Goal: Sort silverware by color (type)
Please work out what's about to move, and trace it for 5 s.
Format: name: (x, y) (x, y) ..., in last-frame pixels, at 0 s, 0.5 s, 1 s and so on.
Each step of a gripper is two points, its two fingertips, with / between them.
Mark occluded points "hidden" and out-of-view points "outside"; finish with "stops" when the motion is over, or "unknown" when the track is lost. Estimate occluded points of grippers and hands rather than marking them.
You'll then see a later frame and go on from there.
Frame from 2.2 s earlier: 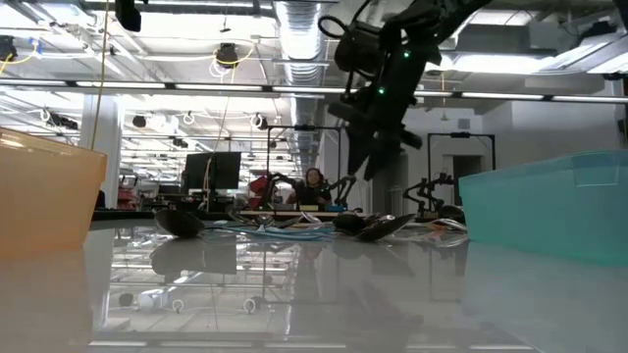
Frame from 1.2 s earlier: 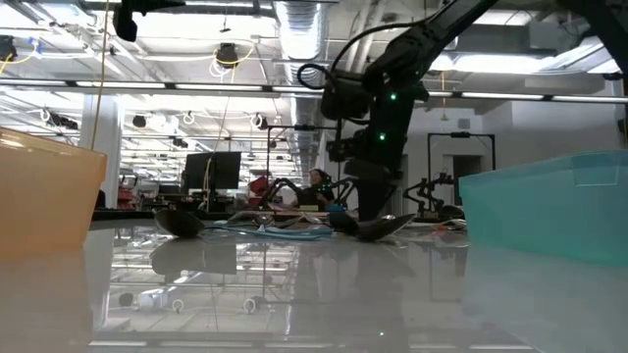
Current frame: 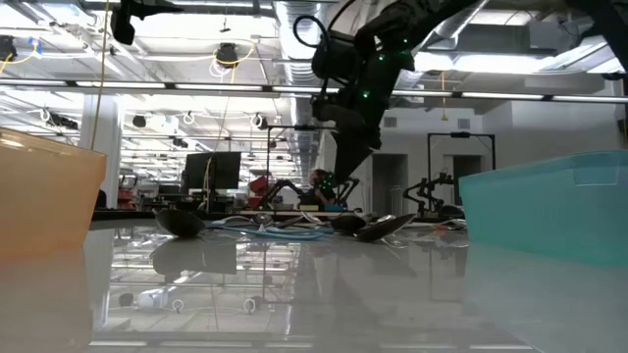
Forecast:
large metal spoon: (333, 225) (333, 225) (334, 224) (336, 222) (337, 222) (337, 222) (332, 223) (309, 222) (318, 223) (338, 223) (352, 223)
robot's right gripper: (336, 183)/(337, 184) (330, 193)/(346, 198) (348, 218)/(365, 220) (306, 205)/(325, 212) (333, 215)/(350, 218) (333, 227)/(350, 228) (341, 224)/(359, 225) (316, 200)/(334, 203) (317, 243)/(336, 243) (346, 244)/(347, 244) (356, 185)/(357, 185)

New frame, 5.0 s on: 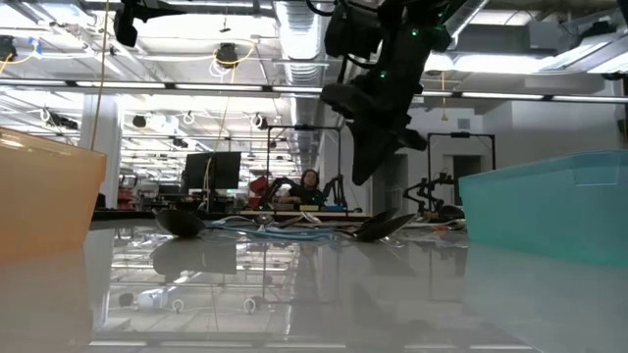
large metal spoon: (353, 223) (335, 225) (331, 225) (330, 225) (336, 225) (346, 154) (399, 44) (510, 26) hidden hidden hidden
robot's left gripper: (189, 14)/(192, 5) (188, 15)/(192, 5) (188, 15)/(191, 5) (188, 15)/(191, 6) (188, 15)/(191, 6) (187, 15)/(191, 6) (186, 16)/(190, 7) (183, 38)/(188, 29) (182, 43)/(187, 35) (190, 54)/(196, 46) (195, 61)/(201, 53)
robot's right gripper: (356, 183)/(357, 184) (343, 238)/(361, 240) (328, 228)/(346, 232) (328, 227)/(346, 230) (340, 245)/(349, 245) (340, 173)/(341, 173) (395, 40)/(395, 41) outside outside outside outside

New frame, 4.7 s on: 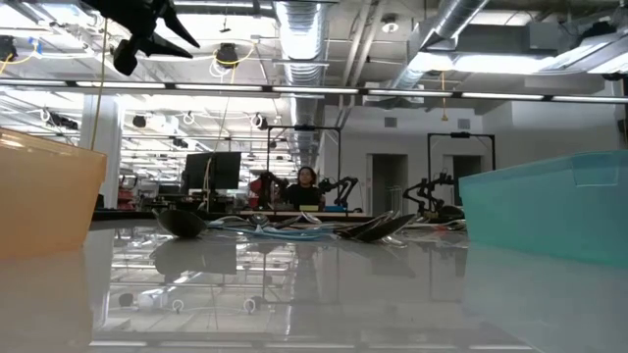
robot's left gripper: (193, 57)/(198, 49) (195, 62)/(201, 55) (194, 63)/(200, 55) (192, 63)/(198, 56) (195, 60)/(201, 53) (201, 58)/(207, 49) (206, 54)/(211, 45) (209, 51)/(213, 42) (212, 46)/(216, 36) (211, 56)/(216, 48) (225, 69)/(230, 62)
robot's right gripper: outside outside outside outside outside outside outside (486, 72)/(487, 90) (398, 53)/(402, 66) (384, 104)/(390, 114) (369, 114)/(377, 126)

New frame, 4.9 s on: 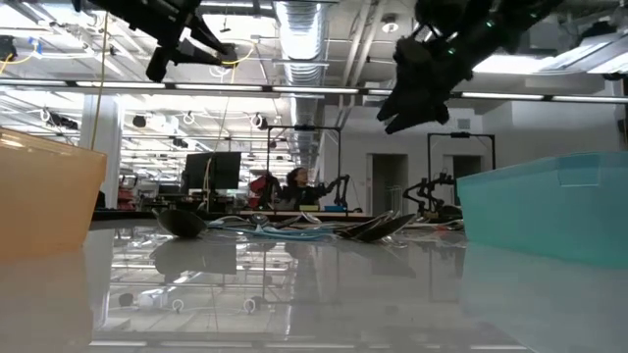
dark metal spoon: (344, 228) (344, 228) (344, 228) (344, 228) (343, 217) (340, 198) (338, 178) (323, 112) (309, 45) (300, 4) (299, 6)
robot's left gripper: (223, 64)/(228, 56) (240, 93)/(244, 86) (246, 89)/(249, 82) (241, 53)/(243, 43) (236, 42)/(238, 32) (236, 42)/(238, 31) (236, 40)/(239, 29) (242, 21)/(243, 9) outside (270, 5)/outside (282, 3)/outside
robot's right gripper: (375, 119)/(384, 131) (344, 122)/(351, 130) (305, 157)/(317, 165) (285, 212)/(306, 215) (317, 238)/(337, 234) (335, 253)/(338, 252) (313, 182)/(313, 182) (309, 65)/(309, 65) (290, 8)/(291, 8) outside outside

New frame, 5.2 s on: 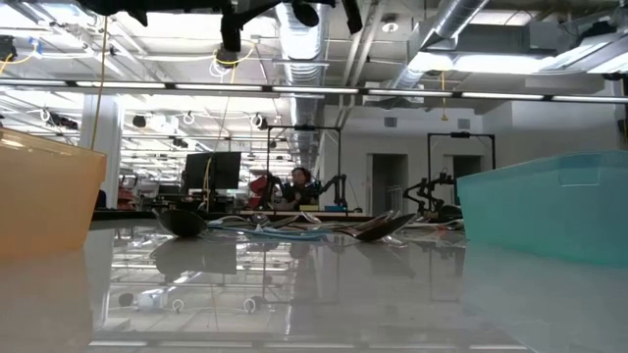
dark metal spoon: (299, 8) (293, 11) (289, 14) (289, 11) (285, 7) (255, 6) (186, 9) (108, 10) (33, 36) hidden hidden
robot's left gripper: outside (283, 5)/outside (285, 3)/outside outside outside outside (206, 14)/(206, 13) (113, 23)/(114, 21) outside outside outside
robot's right gripper: outside outside (270, 1)/(271, 1) outside outside/(275, 7) outside outside outside/(325, 16) (316, 11)/(324, 29) (319, 15)/(326, 32) (319, 16)/(326, 33)

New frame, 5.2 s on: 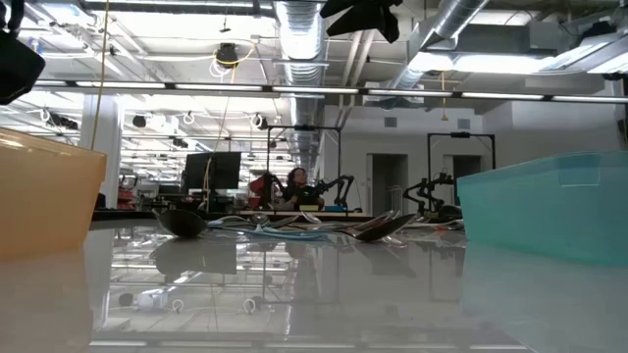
shiny silver spoon: (357, 222) (357, 222) (357, 222) (357, 222) (357, 222) (357, 222) (356, 222) (346, 213) (307, 154) (264, 60) (269, 3)
robot's left gripper: outside outside outside (154, 25)/outside (167, 17)/outside (166, 28)/(173, 7) (166, 36)/(174, 18) (166, 38)/(174, 19) (168, 33)/(176, 14) (193, 4)/outside outside
robot's right gripper: (319, 15)/(326, 32) (319, 15)/(326, 32) (316, 15)/(323, 31) (307, 71)/(316, 81) (311, 161)/(325, 167) (317, 210)/(328, 212) (327, 231)/(336, 232) (335, 231)/(335, 231) (284, 146)/(285, 146) (248, 49)/(249, 49) outside

